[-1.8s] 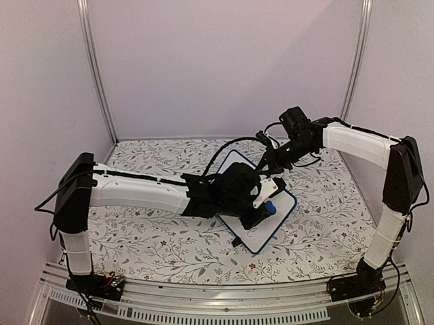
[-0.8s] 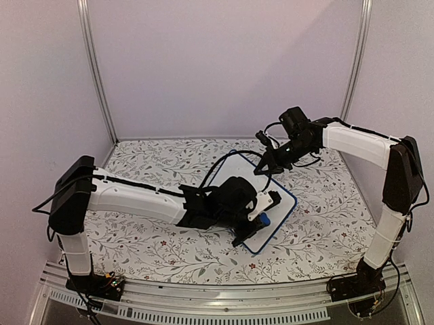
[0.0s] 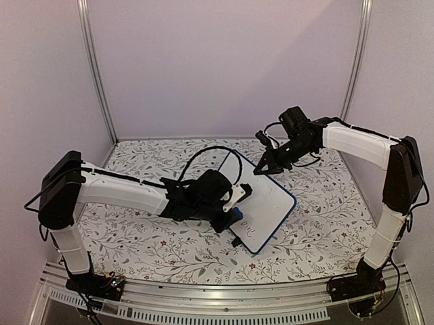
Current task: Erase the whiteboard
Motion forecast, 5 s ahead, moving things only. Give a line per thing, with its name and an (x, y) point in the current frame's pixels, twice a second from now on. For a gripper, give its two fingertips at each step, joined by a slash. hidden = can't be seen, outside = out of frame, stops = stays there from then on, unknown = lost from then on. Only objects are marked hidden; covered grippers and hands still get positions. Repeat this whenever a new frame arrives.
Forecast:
blue and black eraser: (234, 217) (210, 175) (209, 183) (212, 188) (212, 189) (213, 191) (212, 194) (209, 199) (208, 197) (213, 182) (215, 193)
robot's left gripper: (232, 213)/(236, 218) (207, 173)/(212, 176) (207, 182)/(211, 184) (211, 186)/(215, 188) (212, 189)/(216, 191) (213, 190)/(217, 192) (212, 192)/(216, 194) (208, 200)/(212, 202) (205, 203)/(209, 204) (211, 181)/(215, 183) (214, 191)/(219, 193)

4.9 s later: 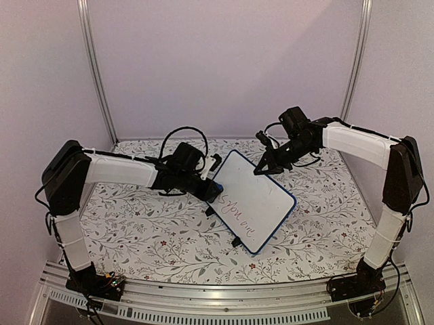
blue and black eraser: (215, 192) (214, 197) (213, 202) (212, 203) (214, 197) (218, 197) (217, 200) (219, 196) (221, 193) (221, 195) (218, 205)
robot's left gripper: (214, 191)/(218, 193) (214, 198)/(218, 200) (212, 204)/(217, 207) (211, 206)/(216, 208) (214, 186)/(219, 189) (218, 194)/(222, 197) (216, 203)/(220, 205) (214, 207)/(218, 210) (218, 186)/(222, 188) (221, 194)/(226, 197) (217, 206)/(222, 209)

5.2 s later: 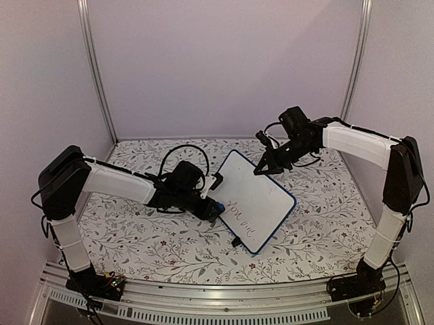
blue and black eraser: (217, 211) (219, 201) (224, 198) (224, 207) (220, 218) (219, 209) (221, 203) (221, 211) (216, 200) (209, 174) (214, 185)
robot's left gripper: (216, 210)/(220, 213) (214, 205)/(218, 208) (225, 201)/(229, 203) (222, 211)/(226, 214) (219, 219)/(223, 222) (214, 215)/(218, 218) (220, 205)/(224, 208) (219, 213)/(224, 215) (217, 222)/(221, 224) (208, 168)/(213, 169) (213, 184)/(217, 185)

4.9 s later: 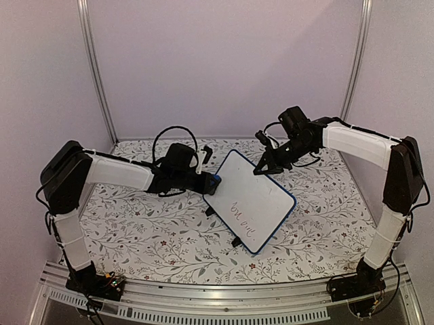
blue and black eraser: (214, 183) (214, 201) (220, 194) (230, 190) (230, 205) (230, 215) (232, 207) (235, 199) (232, 212) (224, 230) (226, 229)
robot's left gripper: (212, 182)/(217, 183) (214, 199)/(218, 200) (217, 203)/(221, 205) (231, 192)/(235, 194) (231, 202)/(235, 204) (229, 218)/(232, 221) (223, 226)/(227, 229) (235, 196)/(239, 200) (234, 207)/(238, 210) (223, 232)/(226, 235) (237, 205)/(241, 209)

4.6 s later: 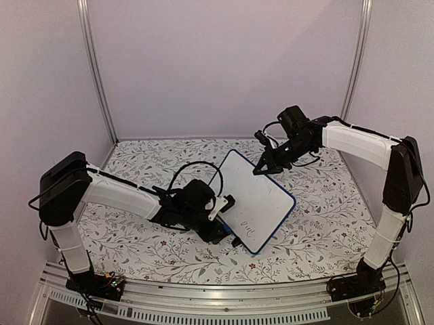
blue and black eraser: (222, 232) (227, 228) (231, 224) (230, 226) (228, 227) (240, 216) (242, 227) (237, 232) (236, 232) (246, 228) (245, 236)
robot's left gripper: (222, 231)/(225, 235) (240, 203)/(244, 207) (236, 215)/(240, 219) (231, 225)/(235, 228) (224, 228)/(228, 232) (241, 211)/(245, 216) (243, 222)/(246, 227) (235, 232)/(238, 236) (232, 222)/(236, 226) (246, 220)/(249, 225) (245, 232)/(248, 237)

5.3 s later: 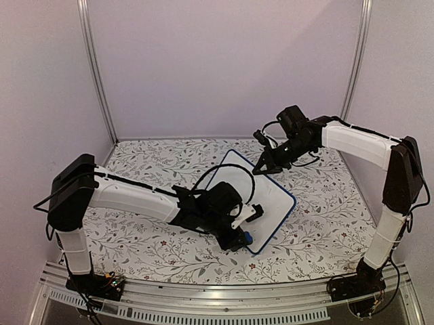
blue and black eraser: (243, 240) (243, 234) (248, 225) (245, 235) (245, 236) (249, 227) (250, 225) (245, 236) (241, 243) (252, 230) (250, 240)
robot's left gripper: (242, 239)/(245, 244) (241, 233)/(244, 238) (248, 219)/(251, 224) (243, 234)/(246, 239) (240, 239)/(243, 244) (238, 231)/(241, 237) (249, 226)/(252, 231) (244, 238)/(248, 243) (238, 242)/(241, 247) (251, 228)/(254, 233) (249, 239)/(252, 244)

